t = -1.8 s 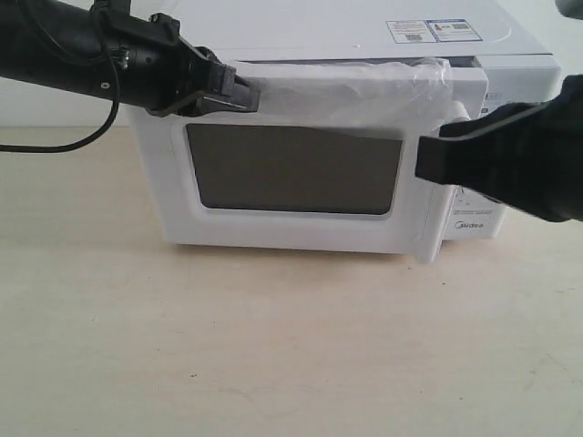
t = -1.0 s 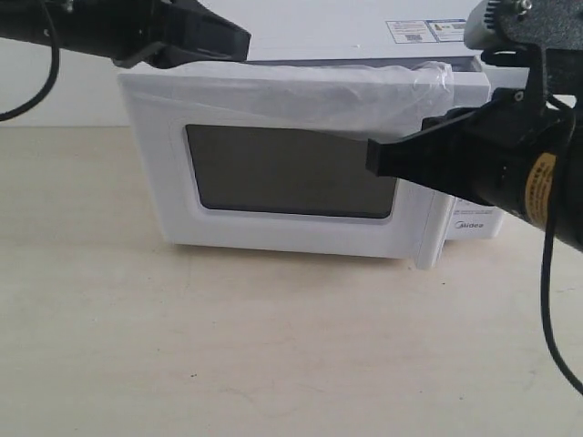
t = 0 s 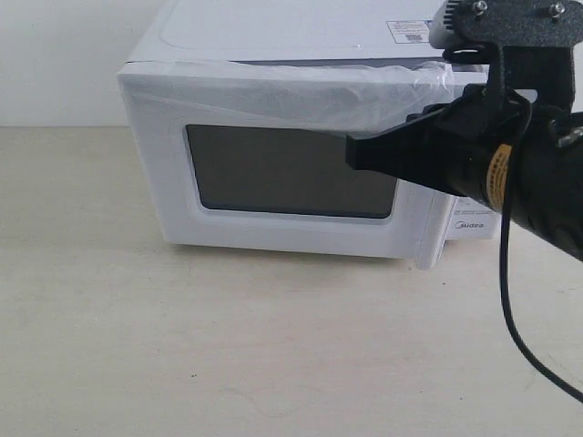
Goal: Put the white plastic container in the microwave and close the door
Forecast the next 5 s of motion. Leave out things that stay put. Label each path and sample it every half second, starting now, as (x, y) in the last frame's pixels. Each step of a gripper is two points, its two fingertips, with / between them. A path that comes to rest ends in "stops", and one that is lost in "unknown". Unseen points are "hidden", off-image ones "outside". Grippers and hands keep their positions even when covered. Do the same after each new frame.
robot's right gripper: (408, 126)/(408, 126) (394, 115)/(394, 115) (376, 117)/(376, 117) (390, 114)/(390, 114) (394, 86)/(394, 86) (462, 71)/(462, 71) outside outside stops

